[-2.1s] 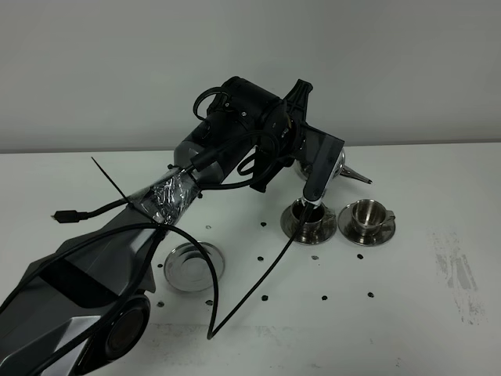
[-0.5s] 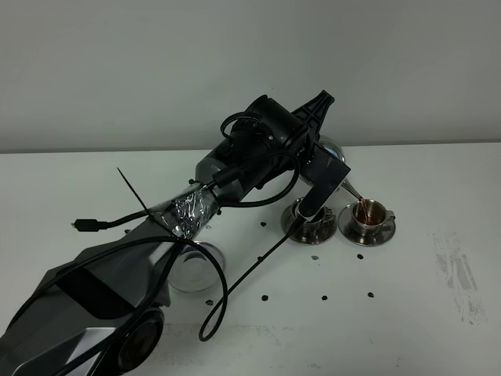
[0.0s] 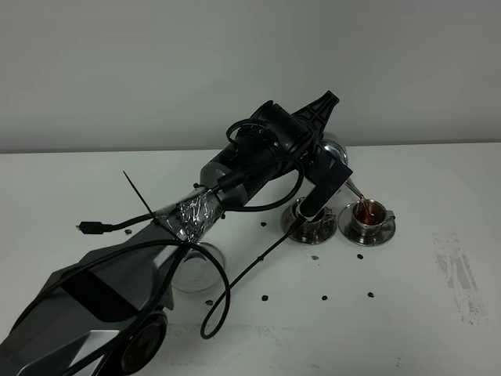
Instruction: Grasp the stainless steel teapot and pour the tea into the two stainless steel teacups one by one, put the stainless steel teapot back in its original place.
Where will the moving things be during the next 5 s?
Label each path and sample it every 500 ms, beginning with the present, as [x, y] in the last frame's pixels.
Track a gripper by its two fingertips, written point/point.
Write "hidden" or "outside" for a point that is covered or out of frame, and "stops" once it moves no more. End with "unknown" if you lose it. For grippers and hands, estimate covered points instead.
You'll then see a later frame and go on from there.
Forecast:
stainless steel teapot: [325, 162] [328, 161] [330, 160] [328, 159] [330, 160] [330, 160] [328, 163] [330, 175] [347, 197] [359, 226] [357, 249]
black robot gripper: [303, 138]/[307, 146] [307, 136]/[311, 143] [309, 135]/[313, 143] [308, 134]/[312, 142] [311, 135]/[315, 143] [309, 136]/[313, 144] [301, 144]/[305, 151] [297, 166]/[301, 174] [311, 199]/[316, 209] [324, 233]/[330, 242] [325, 253]/[331, 262]

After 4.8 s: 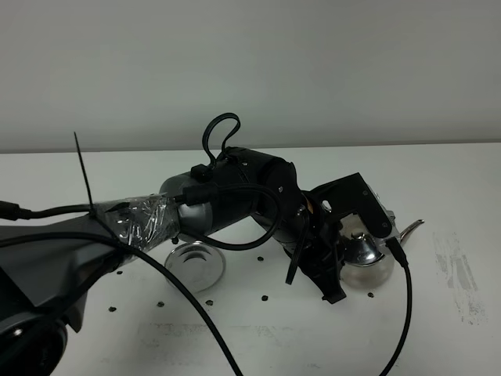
stainless steel teapot: [364, 251] [343, 242] [323, 233] [268, 233] [201, 237] [188, 247] [191, 247] stops
black robot gripper: [332, 255]/[337, 265] [311, 248]/[317, 257] [290, 241]/[297, 249] [237, 245]/[245, 252] [173, 253]/[184, 259] [162, 265]/[173, 269] [166, 265]/[177, 270] [167, 266]/[178, 271] [163, 262]/[181, 270] [142, 226]/[173, 226] [40, 253]/[80, 249]

